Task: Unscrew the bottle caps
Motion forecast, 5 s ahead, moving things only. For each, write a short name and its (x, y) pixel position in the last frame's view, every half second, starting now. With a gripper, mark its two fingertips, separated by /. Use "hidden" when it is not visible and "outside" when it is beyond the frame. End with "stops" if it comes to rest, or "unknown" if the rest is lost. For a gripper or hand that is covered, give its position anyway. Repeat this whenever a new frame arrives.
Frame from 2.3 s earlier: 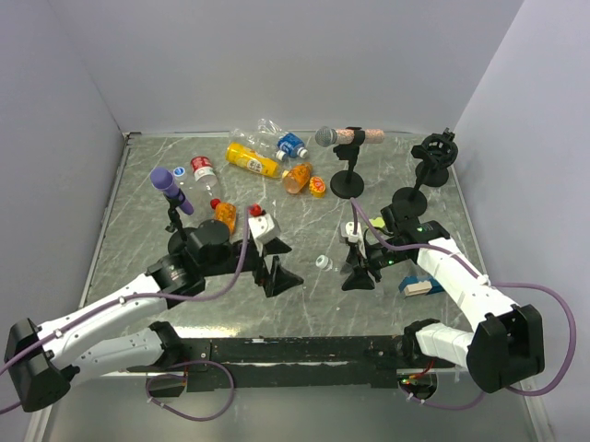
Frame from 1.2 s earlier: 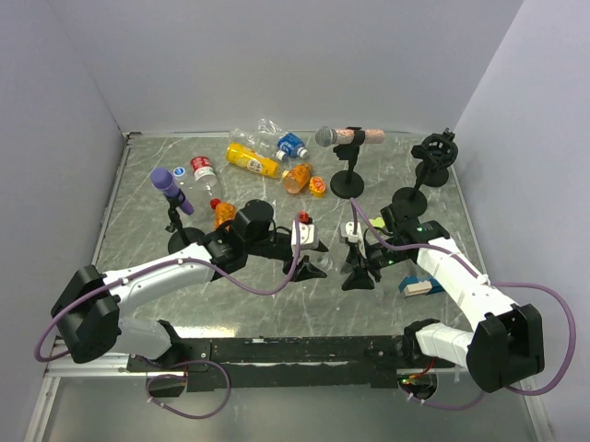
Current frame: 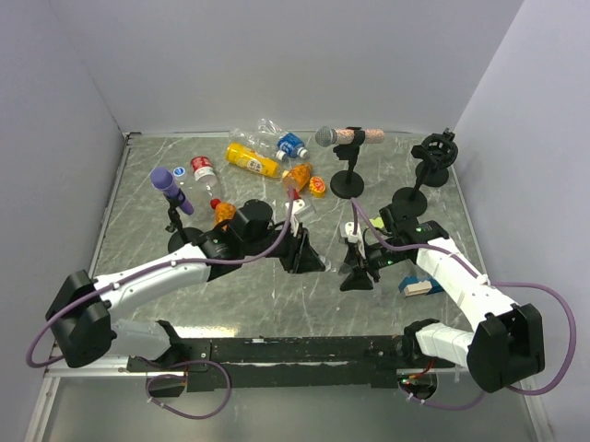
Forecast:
clear plastic bottle: (347, 267) (346, 266) (347, 266) (347, 266) (359, 252) (375, 234) (383, 225) (384, 224) (387, 223) (375, 221) (371, 228)
white bottle cap: (324, 263) (313, 253) (298, 256) (276, 265) (299, 258) (337, 247) (360, 244) (365, 242) (365, 241) hidden hidden
robot's left gripper: (321, 261)/(324, 265) (311, 250)/(315, 253) (298, 256)/(303, 259) (271, 266)/(277, 268) (281, 269)/(287, 270) (340, 243)/(346, 243) (361, 242)/(367, 242) (355, 239)/(371, 239) (318, 243)/(338, 246) (295, 222)/(315, 237) (338, 212)/(354, 230)
robot's right gripper: (341, 288)/(339, 274) (340, 287)/(338, 273) (340, 287)/(339, 273) (341, 287)/(339, 272) (348, 275)/(349, 261) (368, 246)/(375, 233) (371, 240)/(379, 228) (372, 239)/(381, 227) (374, 237)/(382, 226) (356, 237)/(362, 225) (353, 245)/(357, 232)

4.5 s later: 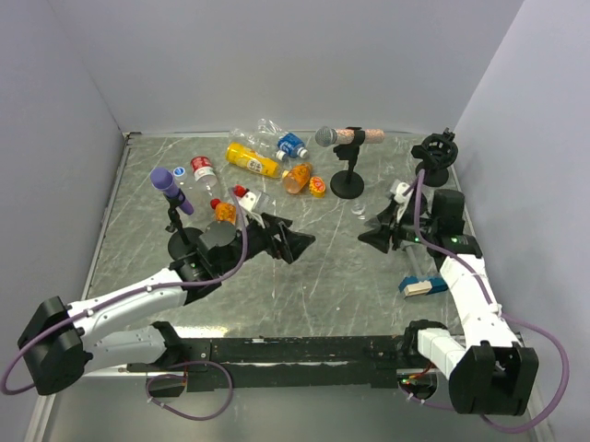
clear plastic bottle: (375, 221) (371, 228) (371, 229) (372, 229) (375, 222) (376, 217) (377, 215) (378, 212) (377, 209) (372, 199) (367, 190)
robot's left gripper: (293, 222)/(314, 237) (335, 212)/(351, 230) (351, 217)/(362, 226) (353, 218)/(360, 223) (359, 214)/(366, 221) (362, 221)/(370, 228) (362, 220)/(369, 227) (355, 214)/(370, 227) (329, 203)/(357, 223) (252, 228)/(281, 241) (229, 244)/(257, 249)
robot's right gripper: (358, 236)/(364, 223) (353, 245)/(357, 232) (352, 248)/(356, 234) (351, 254)/(358, 228) (349, 251)/(358, 224) (346, 243)/(352, 222) (346, 242)/(351, 223) (345, 242)/(350, 224) (347, 240)/(353, 222) (351, 201)/(364, 186) (352, 175)/(368, 167)

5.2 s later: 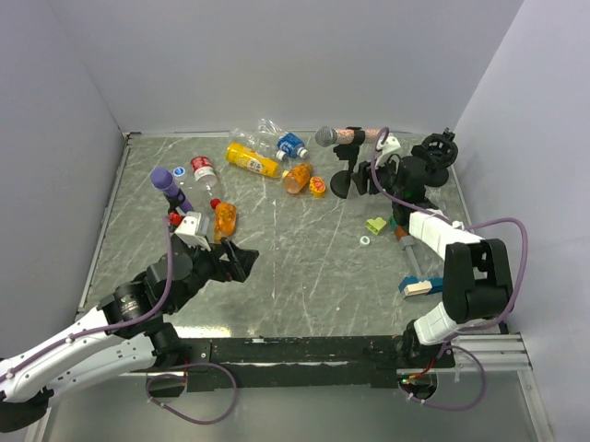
small orange juice bottle: (225, 222) (225, 222) (225, 222) (225, 222) (225, 222) (225, 222) (225, 225) (227, 225) (230, 226) (247, 228) (292, 227)
robot's left gripper: (228, 246)/(257, 251) (227, 250)/(256, 255) (227, 253)/(255, 257) (232, 254)/(260, 259) (234, 239)/(264, 245) (233, 218)/(263, 223) (221, 218)/(251, 220) (213, 221)/(241, 225) (219, 223)/(243, 226) (235, 228)/(253, 228) (298, 228)/(309, 224)
robot's right gripper: (352, 175)/(369, 167) (352, 176)/(369, 169) (349, 181)/(372, 170) (350, 179)/(375, 166) (363, 183)/(391, 165) (363, 227)/(386, 202) (358, 250)/(373, 224) (357, 252)/(372, 225) (357, 253)/(371, 226) (355, 258)/(367, 230) (328, 267)/(334, 242)

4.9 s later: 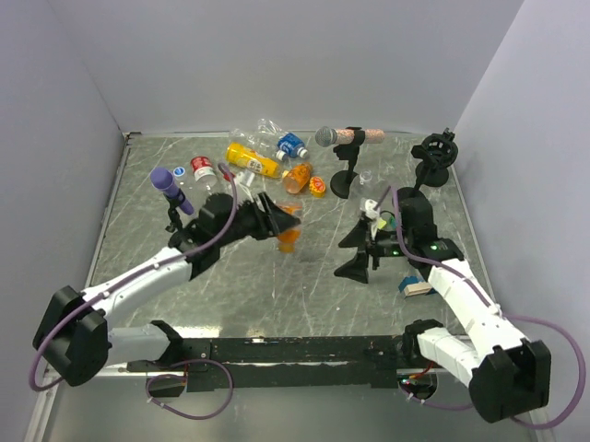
small orange juice bottle: (289, 227) (306, 227) (322, 227) (321, 229) (318, 245) (322, 265) (324, 271) (324, 272) (308, 278) (301, 265) (308, 253)
robot's left gripper: (286, 223)/(298, 220) (314, 226)/(323, 220) (320, 226)/(329, 219) (313, 227)/(328, 218) (273, 223)/(292, 244) (298, 262)/(305, 294) (306, 254)/(313, 287) (314, 259)/(318, 283) (299, 267)/(305, 287) (285, 259)/(295, 278) (295, 247)/(304, 265)
robot's right gripper: (334, 271)/(339, 245) (320, 251)/(331, 237) (315, 252)/(324, 242) (317, 253)/(322, 246) (326, 270)/(326, 256) (332, 288)/(329, 272) (333, 290)/(330, 275) (333, 290)/(330, 275) (332, 293)/(329, 265) (333, 254)/(337, 233) (329, 253)/(329, 248)

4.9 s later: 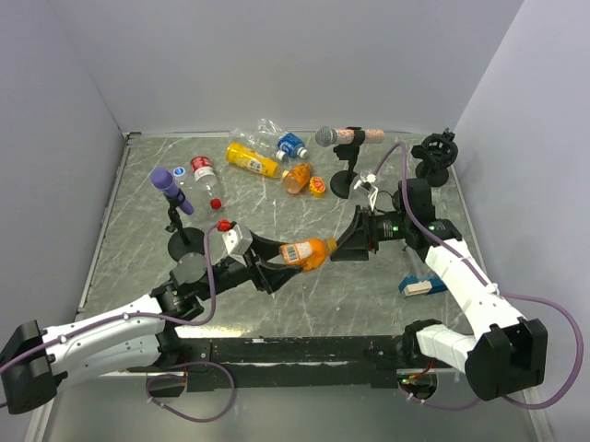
small orange juice bottle: (307, 253) (309, 253) (314, 263) (318, 272) (320, 275) (323, 282) (324, 281) (321, 277) stops
robot's left gripper: (292, 248)/(302, 265) (297, 247)/(306, 265) (292, 248)/(306, 276) (306, 257)/(316, 289) (318, 261)/(328, 294) (319, 268)/(327, 301) (324, 278)/(329, 297) (319, 272)/(324, 293) (313, 271)/(321, 292) (313, 267)/(322, 288) (313, 266)/(322, 287)
robot's right gripper: (330, 256)/(331, 248) (329, 253)/(327, 250) (330, 259)/(330, 251) (334, 275)/(335, 262) (335, 275)/(335, 262) (337, 288)/(336, 273) (336, 287)/(335, 271) (334, 291)/(331, 266) (335, 268)/(338, 251) (330, 271)/(334, 264) (329, 270)/(332, 264)

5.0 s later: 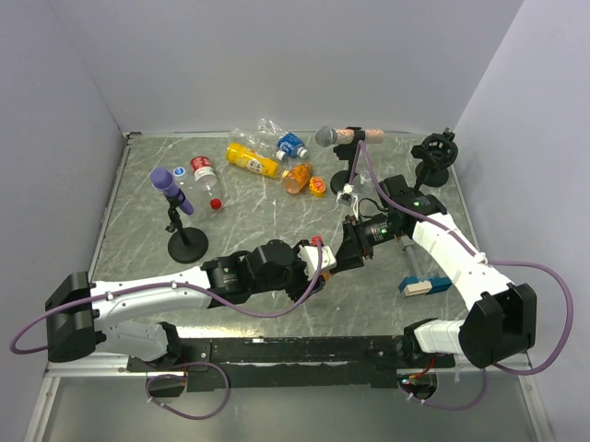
robot's right gripper: (329, 270)/(332, 264) (329, 270)/(332, 264) (328, 269)/(330, 265) (331, 277)/(330, 269) (330, 279)/(328, 264) (330, 280)/(327, 250) (331, 259)/(338, 239) (327, 262)/(332, 254) (327, 261)/(330, 257) (325, 268)/(325, 260) (324, 271)/(322, 255)

